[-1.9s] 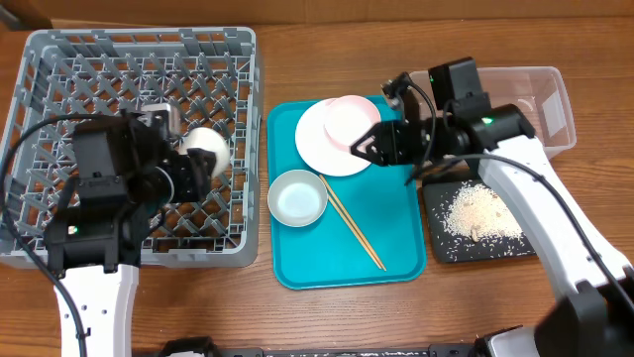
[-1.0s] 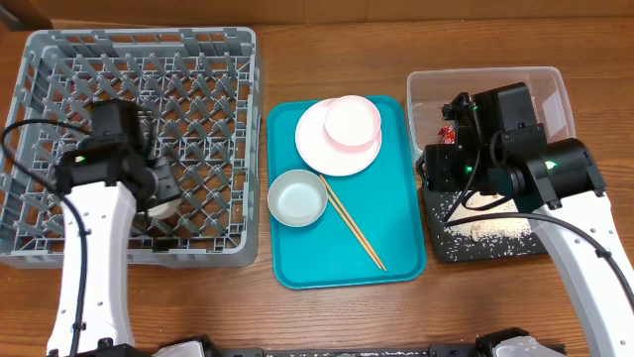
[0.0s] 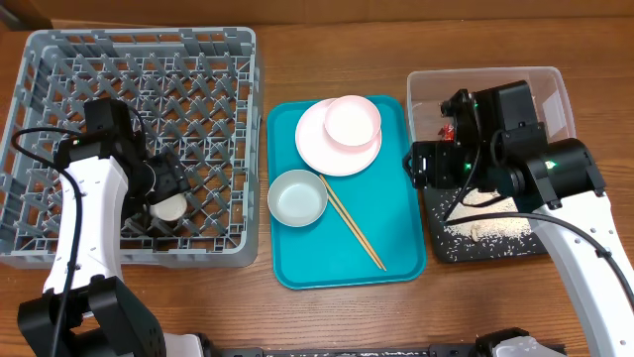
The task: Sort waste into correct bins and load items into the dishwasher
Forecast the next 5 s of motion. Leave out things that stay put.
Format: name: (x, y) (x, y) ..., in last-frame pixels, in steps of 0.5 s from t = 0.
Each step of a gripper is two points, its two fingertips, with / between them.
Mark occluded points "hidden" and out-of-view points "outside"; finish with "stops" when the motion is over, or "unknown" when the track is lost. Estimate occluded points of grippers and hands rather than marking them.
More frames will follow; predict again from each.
grey bowl: (297, 197) (297, 197) (297, 197) (297, 197) (297, 197) (297, 197) (297, 197) (295, 192) (290, 184) (220, 108) (198, 77)
robot's left gripper: (145, 206)/(184, 187) (151, 184)/(173, 174) (175, 203)/(175, 203) (150, 198)/(162, 193) (142, 197)/(165, 186) (231, 155)/(256, 154) (312, 191)/(335, 200) (319, 216)/(322, 217) (318, 207)/(318, 207) (253, 104)/(253, 104) (215, 78)/(215, 78)
robot's right gripper: (405, 164)/(451, 163) (395, 153)/(436, 151) (395, 157)/(435, 154) (396, 158)/(436, 156) (396, 158)/(436, 156) (414, 164)/(465, 169) (422, 163)/(475, 176) (432, 160)/(484, 180) stops

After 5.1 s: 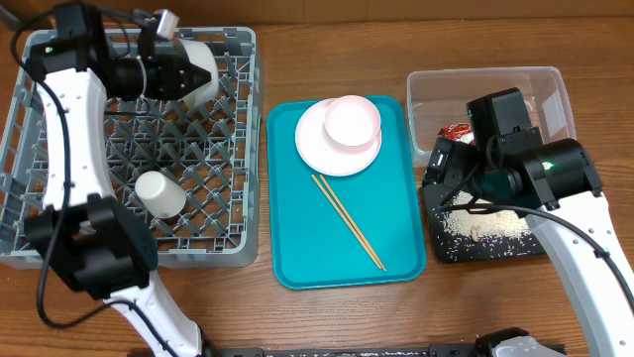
grey bowl: (197, 73) (181, 82) (168, 92) (169, 106) (165, 113) stops
pink bowl: (352, 123) (352, 123) (352, 123) (352, 123) (352, 123) (352, 123) (351, 123) (344, 117) (329, 101) (271, 79) (222, 78)
robot's left gripper: (210, 76)/(210, 76) (199, 76)/(199, 76) (173, 94)/(183, 89) (139, 103)/(168, 88) (124, 90)/(170, 72) (281, 73)/(330, 88) (348, 119)/(377, 147) (351, 144)/(355, 148) (351, 137)/(351, 137) (284, 72)/(284, 72) (211, 68)/(211, 68)
robot's right gripper: (434, 164)/(487, 184) (434, 167)/(487, 186) (434, 167)/(487, 186) (435, 168)/(488, 188) (436, 171)/(489, 191) (471, 168)/(520, 200) (471, 169)/(520, 200) stops

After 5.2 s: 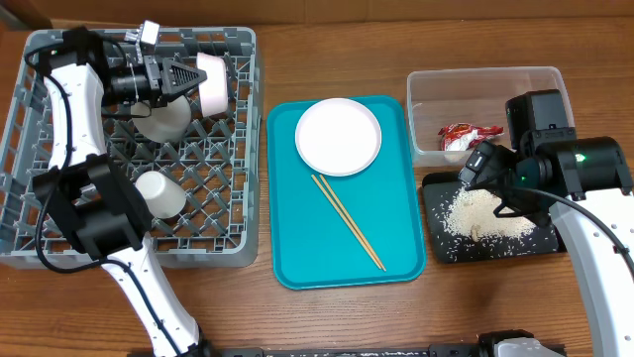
pink bowl: (212, 84) (193, 92) (190, 111) stops
wooden chopstick: (346, 221) (346, 221) (346, 221) (346, 221) (346, 221) (346, 221) (346, 221) (346, 221) (346, 221) (342, 224) (324, 236)
wooden chopstick: (353, 223) (353, 223) (353, 223) (353, 223) (353, 223) (353, 223) (353, 223) (353, 223) (353, 223) (349, 226) (330, 236)
robot's left gripper: (206, 75)/(206, 74) (179, 94)/(180, 80) (131, 95)/(158, 77) (98, 144)/(148, 116) (126, 147)/(183, 126) (158, 238)/(216, 221) (222, 210)/(266, 188) (293, 211)/(342, 198) (321, 213)/(354, 200) (329, 219)/(342, 213) (306, 224)/(316, 220)
robot's right gripper: (472, 173)/(522, 204) (472, 173)/(522, 204) (472, 173)/(522, 204) (454, 154)/(505, 176) (445, 159)/(497, 174) (428, 168)/(480, 173) (433, 180)/(487, 186) (477, 171)/(531, 194) (493, 174)/(546, 202) stops

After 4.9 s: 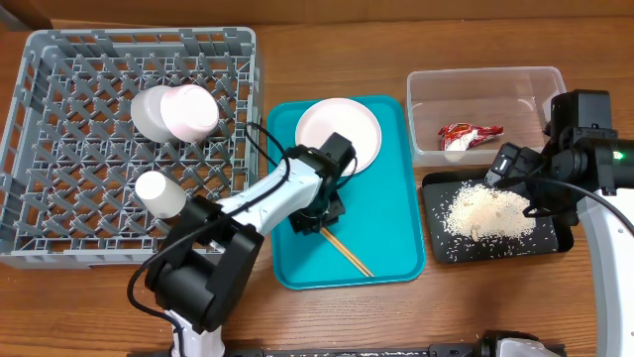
wooden chopstick: (327, 237) (313, 232) (314, 233) (313, 228) (302, 225) (286, 226) stops
wooden chopstick: (333, 237) (317, 231) (318, 231) (317, 225) (307, 222) (290, 226) stops
robot's left gripper: (312, 228)/(322, 224) (299, 218)/(307, 214) (306, 230)/(328, 220) (310, 225)/(315, 222) (303, 217)/(307, 215) (295, 210)/(298, 209) (283, 220)/(304, 213) (293, 221)/(310, 216) (282, 224)/(303, 218) (285, 220)/(306, 214) (286, 219)/(308, 212)

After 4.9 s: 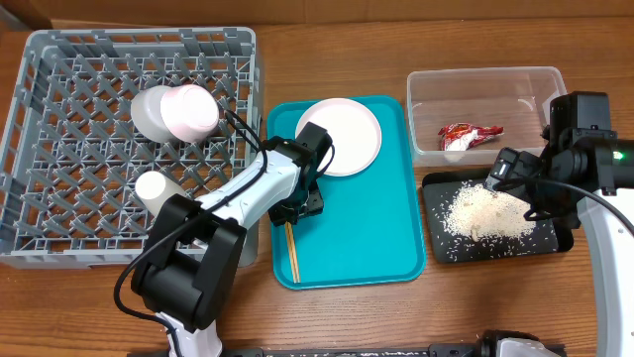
wooden chopstick: (286, 226) (291, 224) (296, 223) (300, 221) (300, 221) (300, 221) (294, 222) (292, 224) (296, 223) (293, 218) (275, 176)
wooden chopstick: (290, 226) (295, 224) (300, 223) (304, 221) (304, 221) (304, 221) (300, 227) (308, 224) (304, 226) stops
robot's left gripper: (285, 220)/(307, 213) (287, 217)/(309, 211) (295, 218)/(315, 213) (285, 211)/(305, 207) (280, 214)/(299, 208) (279, 217)/(300, 211) (277, 223)/(295, 217) (283, 221)/(297, 216) (294, 216)/(295, 216) (292, 214)/(292, 214) (274, 158)/(274, 158)

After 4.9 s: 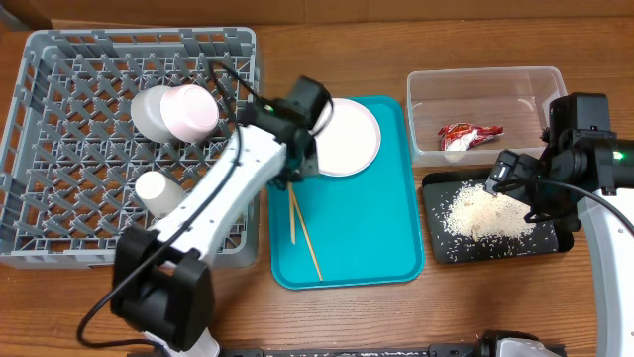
wooden chopstick: (290, 184) (241, 157) (231, 154) (231, 162) (231, 167) (231, 167) hidden hidden hidden (231, 167) (231, 167)
wooden chopstick: (303, 226) (303, 226) (303, 226) (303, 226) (303, 226) (302, 221) (300, 208) (298, 195) (254, 169) (225, 156) (230, 166)
robot's left gripper: (286, 170)/(286, 170) (228, 140)/(229, 140) (230, 146)/(233, 146) (230, 134)/(254, 130) (293, 202)/(317, 195) (292, 223)/(315, 212) (303, 218)/(304, 218) (298, 188)/(298, 188) (242, 151)/(242, 151) (221, 139)/(221, 139) (219, 147)/(234, 146)

